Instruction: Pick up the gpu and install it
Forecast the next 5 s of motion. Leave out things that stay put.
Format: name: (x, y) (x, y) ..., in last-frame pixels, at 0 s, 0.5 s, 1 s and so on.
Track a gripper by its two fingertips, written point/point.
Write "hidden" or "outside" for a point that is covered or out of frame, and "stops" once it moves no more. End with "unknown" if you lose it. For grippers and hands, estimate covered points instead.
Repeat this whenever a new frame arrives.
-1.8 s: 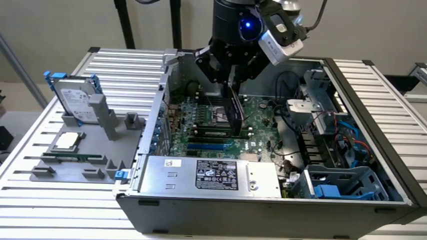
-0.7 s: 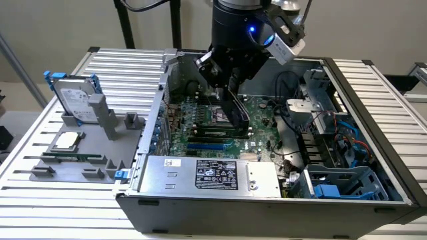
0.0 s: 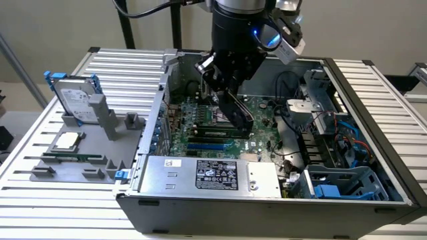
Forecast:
black graphics card: (230, 107) (229, 107) (228, 107) (227, 107) (226, 107) (225, 108) (224, 110) (223, 111) (222, 113) (222, 115) (221, 118)
gripper: (228, 100)/(228, 100) (227, 101)/(227, 101) (227, 102)/(227, 102) (226, 103)/(226, 103) (226, 105)/(226, 105) (225, 106)/(225, 106) (224, 108)/(224, 108) (224, 110)/(224, 110) (223, 112)/(223, 112) (223, 114)/(223, 114) (222, 116)/(222, 116)

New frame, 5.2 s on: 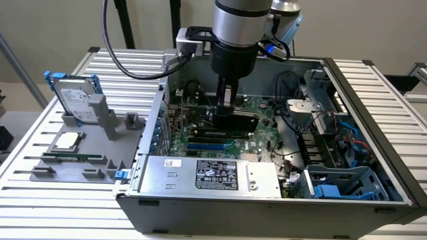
black graphics card: (220, 119) (214, 122) (210, 125) (207, 127) (205, 130) (204, 131) (203, 132) stops
gripper: (222, 117)/(222, 117) (220, 120)/(220, 120) (211, 123)/(211, 123) (209, 125)/(209, 125) (208, 128)/(208, 128) (208, 130)/(208, 130) (208, 132)/(208, 132) stops

